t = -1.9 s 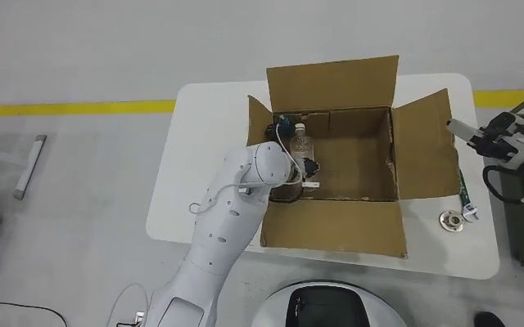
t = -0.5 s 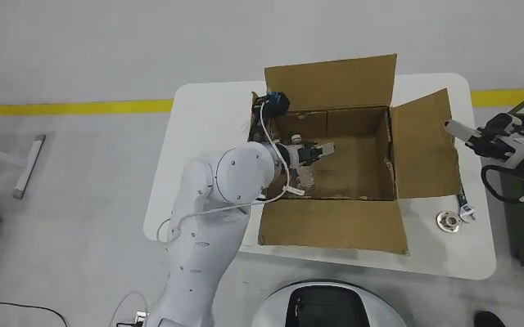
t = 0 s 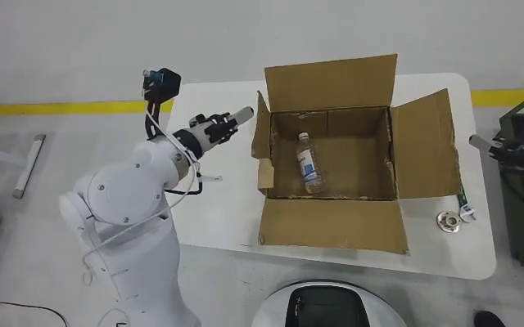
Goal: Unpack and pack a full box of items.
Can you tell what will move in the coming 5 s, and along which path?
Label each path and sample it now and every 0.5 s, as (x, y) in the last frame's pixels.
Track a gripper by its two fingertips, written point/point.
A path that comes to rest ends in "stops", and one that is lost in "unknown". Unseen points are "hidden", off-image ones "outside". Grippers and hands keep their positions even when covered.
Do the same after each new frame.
cardboard box: (332, 155) (332, 155) (332, 155) (332, 155) (331, 154) (331, 154) (331, 154) (327, 154) (324, 154) stops
robot's left gripper: (208, 126)/(255, 111) (231, 143)/(280, 135) (220, 145)/(270, 135) (206, 153)/(253, 138) (203, 145)/(251, 128) (185, 147)/(232, 126) stops
robot's right gripper: (467, 139)/outside (451, 137)/(514, 136) (434, 144)/(489, 141) (447, 144)/(448, 144) (465, 138)/(518, 135) (474, 181)/outside (444, 211)/(513, 196) (446, 217)/(477, 210) (448, 223)/(508, 218) (444, 220)/(474, 217) (436, 222)/(465, 218)

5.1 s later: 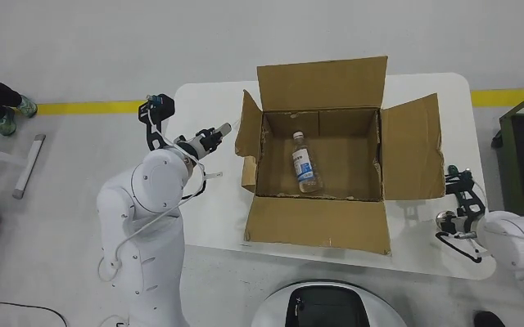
round metal flange: (448, 221) (447, 221) (454, 199) (454, 128) (359, 143) (353, 158) (348, 174) (344, 185) stops
robot's right gripper: (435, 223)/(465, 219) (436, 223)/(461, 219) (451, 198)/(461, 198) (451, 128)/(460, 126) (354, 144)/(361, 140) (333, 171)/(339, 167) (338, 182)/(344, 178) (340, 185)/(346, 180) (331, 176)/(348, 166) (477, 104)/(517, 99) (471, 186)/(503, 186)

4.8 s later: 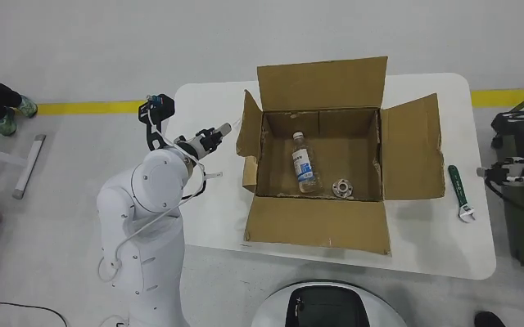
green-handled adjustable wrench: (462, 195) (462, 195) (462, 195) (462, 195) (461, 194) (461, 194) (423, 161) (386, 128) (370, 132) (359, 145) (348, 158)
robot's right gripper: (475, 171)/(509, 170) (463, 188)/(494, 188) (453, 185)/(482, 185) (446, 185)/(474, 185) (448, 185)/(474, 185) (458, 187)/(460, 187) (484, 112)/(485, 113) (399, 99)/(400, 99) (344, 141)/(345, 141) (328, 130)/(349, 128) (466, 99)/(466, 100)

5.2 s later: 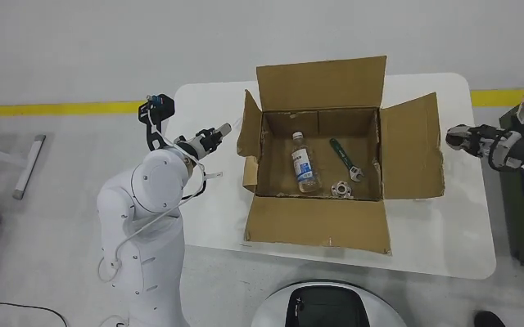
robot's left gripper: (185, 147)/(232, 126) (190, 149)/(234, 128) (255, 153)/(259, 152) (296, 161)/(296, 161) (292, 161)/(292, 161) (267, 161)/(300, 157) (248, 150)/(293, 140) (254, 143)/(294, 132) (265, 139)/(285, 133) (272, 134)/(272, 133) (248, 127)/(248, 127)
robot's right gripper: (448, 129)/(448, 129) (374, 141)/(374, 141) (368, 138)/(368, 138) (419, 93)/(419, 93) (380, 78)/(380, 78) (369, 77)/(370, 77) (376, 77)/(376, 77) (367, 118)/(368, 119) (364, 122)/(364, 123) (355, 130)/(355, 131) (345, 142)/(345, 142)

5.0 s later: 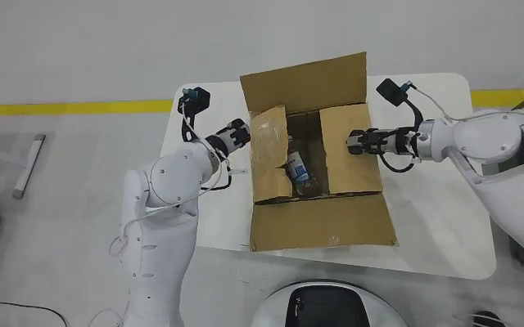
robot's left gripper: (248, 127)/(248, 127) (245, 132)/(245, 132) (256, 136)/(257, 136) (257, 138)/(257, 138) (256, 138)/(257, 138) (256, 137)/(257, 137) (257, 137)/(257, 137) (242, 131)/(242, 131) (187, 125)/(187, 125) (161, 128)/(167, 123) (123, 157)/(161, 124)
robot's right gripper: (345, 142)/(345, 142) (330, 134)/(330, 134) (312, 143)/(322, 146) (305, 116)/(313, 123) (290, 108)/(299, 115) (282, 109)/(292, 115) (285, 116)/(285, 116) (287, 114)/(287, 115) (288, 116)/(289, 116) (290, 115)/(290, 116) (289, 94)/(306, 106)

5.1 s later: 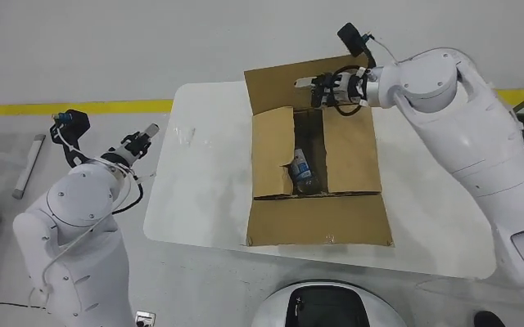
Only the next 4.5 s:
cardboard box: (315, 151) (315, 151) (315, 151) (315, 151) (315, 151) (315, 151) (315, 151) (315, 153) (316, 160) (316, 166)
robot's left gripper: (119, 159)/(159, 126) (117, 164)/(156, 131) (148, 168)/(187, 140) (153, 170)/(193, 142) (153, 170)/(193, 142) (153, 170)/(193, 142) (153, 170)/(193, 142) (153, 170)/(193, 142) (153, 173)/(195, 152) (166, 196)/(209, 190)
robot's right gripper: (294, 82)/(314, 99) (367, 36)/(378, 62) (389, 61)/(389, 61) (368, 72)/(368, 73) (369, 80)/(369, 80) (384, 61)/(384, 61) (369, 52)/(369, 53) (357, 57)/(357, 57) (353, 80)/(354, 80) (347, 104)/(347, 104)

